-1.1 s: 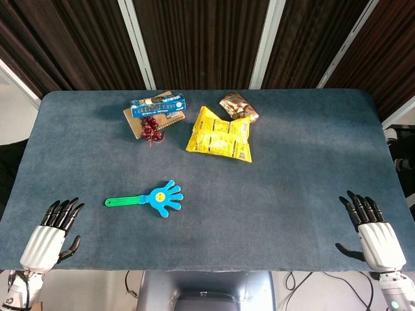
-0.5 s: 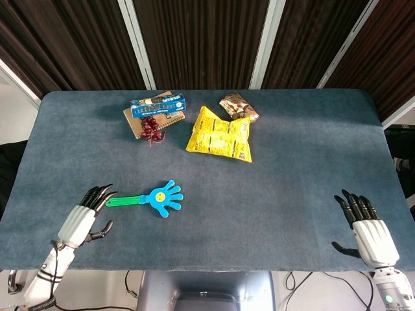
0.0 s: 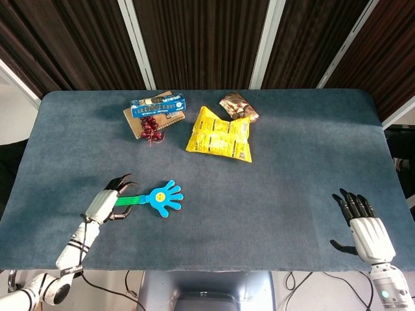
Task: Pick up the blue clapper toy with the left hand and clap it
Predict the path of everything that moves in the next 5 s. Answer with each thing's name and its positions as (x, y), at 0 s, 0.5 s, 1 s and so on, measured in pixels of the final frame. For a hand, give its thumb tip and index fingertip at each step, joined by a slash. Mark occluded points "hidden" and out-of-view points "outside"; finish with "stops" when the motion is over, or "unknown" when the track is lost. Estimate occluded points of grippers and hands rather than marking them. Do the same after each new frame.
blue hand-shaped clapper toy: (152, 199) (152, 199) (152, 199) (154, 199) (158, 197) (153, 189) (147, 191) (144, 192) (143, 196) (126, 174) (158, 200)
left robot hand: (131, 206)/(137, 184) (136, 207)/(143, 190) (140, 206)/(146, 193) (144, 206)/(148, 194) (147, 206)/(151, 193) (143, 201)/(146, 187) (136, 205)/(137, 189) (133, 207)/(137, 189) (133, 207)/(136, 192) (119, 188)/(118, 172) (145, 209)/(150, 195)
right robot hand: (331, 240)/(333, 194) (334, 240)/(338, 193) (336, 240)/(341, 192) (336, 241)/(340, 193) (336, 242)/(340, 194) (335, 242)/(339, 194) (333, 243)/(337, 195) (331, 243)/(335, 196) (331, 243)/(334, 196) (331, 243)/(334, 196) (334, 243)/(337, 196)

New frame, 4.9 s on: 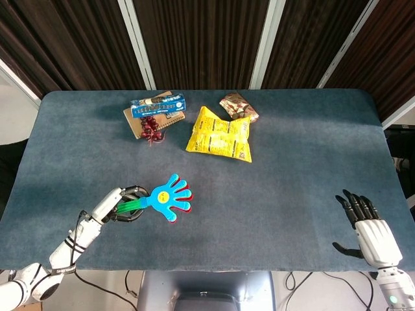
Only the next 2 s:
blue hand-shaped clapper toy: (156, 200) (163, 200) (163, 199) (164, 195) (164, 195)
left robot hand: (143, 209)/(148, 195) (151, 208)/(156, 194) (151, 206)/(156, 191) (139, 208)/(147, 178) (82, 232)/(79, 200)

